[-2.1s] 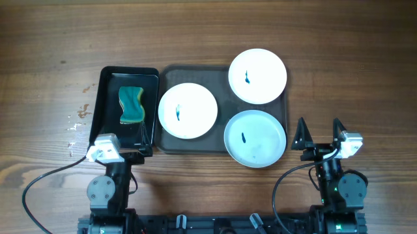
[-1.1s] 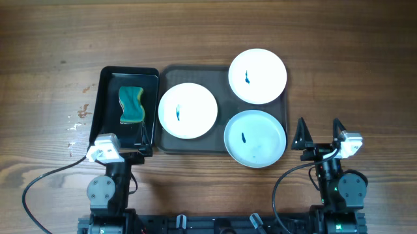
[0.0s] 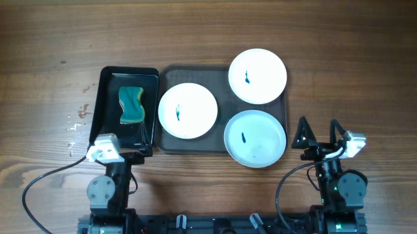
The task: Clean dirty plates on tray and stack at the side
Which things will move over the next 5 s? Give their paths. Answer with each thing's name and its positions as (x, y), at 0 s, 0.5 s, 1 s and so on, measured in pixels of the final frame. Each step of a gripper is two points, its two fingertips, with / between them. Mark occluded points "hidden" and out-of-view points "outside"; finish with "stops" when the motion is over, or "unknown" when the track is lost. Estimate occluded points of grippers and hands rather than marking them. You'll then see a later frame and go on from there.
robot's left gripper: (107, 126)/(140, 122) (106, 126)/(140, 122) (113, 127)/(145, 125) (109, 115)/(144, 111) (120, 104)/(153, 97) (122, 102)/(153, 94) (107, 110)/(137, 96) (107, 109)/(137, 95) (110, 108)/(135, 96) (119, 113)/(133, 106) (129, 107)/(139, 104)
robot's right gripper: (303, 117)/(331, 120) (302, 118)/(332, 120) (295, 120)/(326, 121) (289, 98)/(321, 97) (280, 99)/(309, 103) (253, 103)/(270, 105) (213, 103)/(221, 104) (216, 107)/(219, 108) (216, 108)/(216, 108) stops

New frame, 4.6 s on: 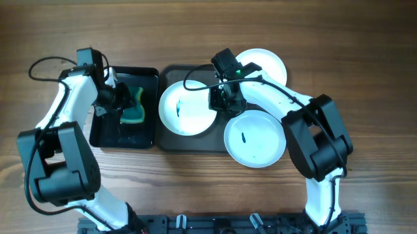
green and yellow sponge: (132, 105) (132, 105) (133, 106) (131, 96) (131, 94) (161, 101) (182, 105) (180, 103) (189, 104) (178, 106) (192, 105)
robot's left gripper: (120, 110)/(134, 104) (128, 107)/(137, 105) (134, 106)/(135, 106) (132, 99)/(132, 99) (130, 93)/(130, 93) (173, 90)/(173, 90) (182, 102)/(182, 102) (179, 103)/(179, 103) (191, 100)/(191, 100) (178, 107)/(178, 107) (190, 100)/(191, 100)

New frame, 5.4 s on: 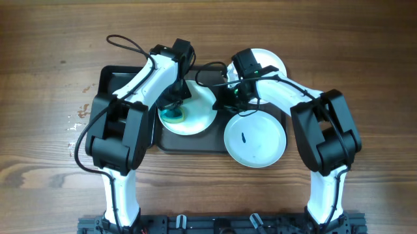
green and yellow sponge: (173, 107) (203, 107) (184, 107) (190, 113) (193, 106) (187, 109) (190, 101) (154, 77) (140, 77) stops
white plate: (188, 107) (191, 109) (189, 108) (190, 110) (192, 103) (190, 107) (190, 107) (193, 106) (204, 96) (201, 86) (195, 76)
robot's left gripper: (171, 107)/(171, 107) (203, 106)/(203, 106) (180, 104)/(180, 104) (193, 116)/(193, 116) (195, 102)/(195, 102) (187, 109)/(187, 109) (188, 99)/(188, 99) (152, 76)/(152, 76) (137, 75)/(137, 75) stops
robot's right gripper: (215, 108)/(215, 108) (218, 110)/(219, 110) (217, 109)/(217, 109) (217, 111)/(218, 111) (220, 107)/(220, 107) (218, 110)/(218, 110) (218, 109)/(219, 110) (221, 107)/(221, 107) (236, 92)/(236, 92) (226, 87)/(227, 87) (217, 76)/(218, 76)

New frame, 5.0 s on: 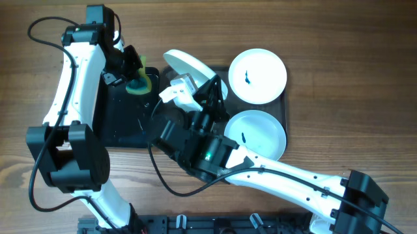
green and yellow sponge: (139, 77) (141, 77) (144, 77) (166, 82) (169, 82) (169, 82) (169, 82) (169, 82) (169, 82) (169, 81) (173, 83)
white plate: (195, 75) (210, 75) (238, 66) (327, 75) (323, 100) (319, 104) stops
light blue plate: (255, 138) (255, 138) (255, 138) (255, 138) (255, 138) (255, 138) (255, 138) (255, 138) (254, 137) (219, 126) (202, 115)
robot's left gripper: (137, 76)/(137, 76) (136, 76)/(136, 76) (141, 76)/(141, 76) (166, 79)/(166, 79) (169, 79)/(169, 79) stops
robot's right gripper: (217, 77)/(218, 76) (218, 91)/(218, 90) (263, 75)/(263, 75) (357, 97)/(357, 97) (345, 119)/(346, 119) (338, 124)/(344, 130) (288, 122)/(294, 125) (285, 139)/(290, 141) (283, 139)/(283, 139) (246, 122)/(247, 122) (229, 115)/(229, 115)

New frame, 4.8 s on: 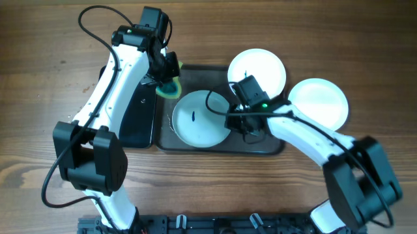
green and yellow sponge: (169, 81) (180, 88) (191, 104) (193, 103) (197, 104) (204, 109) (202, 112) (198, 116) (201, 115) (205, 115) (205, 109)
light blue plate: (203, 119) (201, 109) (201, 108) (200, 107) (200, 108) stops
robot's left gripper: (169, 79)/(169, 79) (180, 87)/(180, 87) (191, 103)/(191, 103) (202, 102)/(202, 102) (179, 105)/(179, 105) (203, 110)/(203, 110) (183, 101)/(183, 101) (202, 115)/(202, 115) (196, 99)/(196, 99) (191, 117)/(191, 117) (211, 106)/(211, 106)
robot's right gripper: (231, 123)/(231, 123) (229, 116)/(229, 116) stops

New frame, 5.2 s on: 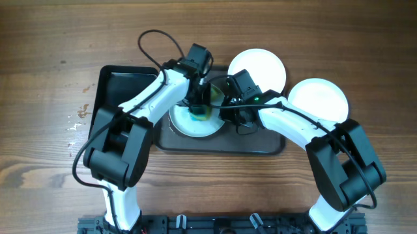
green and yellow sponge: (203, 103) (182, 95) (166, 90) stops
light blue plate: (197, 109) (196, 110) (216, 115) (222, 87) (224, 72) (229, 94) (295, 79) (307, 93) (317, 105) stops
robot's left gripper: (197, 101)/(197, 101) (181, 92)/(181, 92) (163, 86)/(163, 86) stops
robot's right gripper: (226, 115)/(226, 115) (225, 115)/(225, 116) (245, 114)/(245, 114) (258, 92)/(258, 92) (253, 76)/(253, 76) (243, 92)/(243, 92) (341, 94)/(341, 94) (346, 119)/(346, 119) (327, 101)/(338, 110) (279, 66)/(291, 67) (281, 72)/(286, 72)

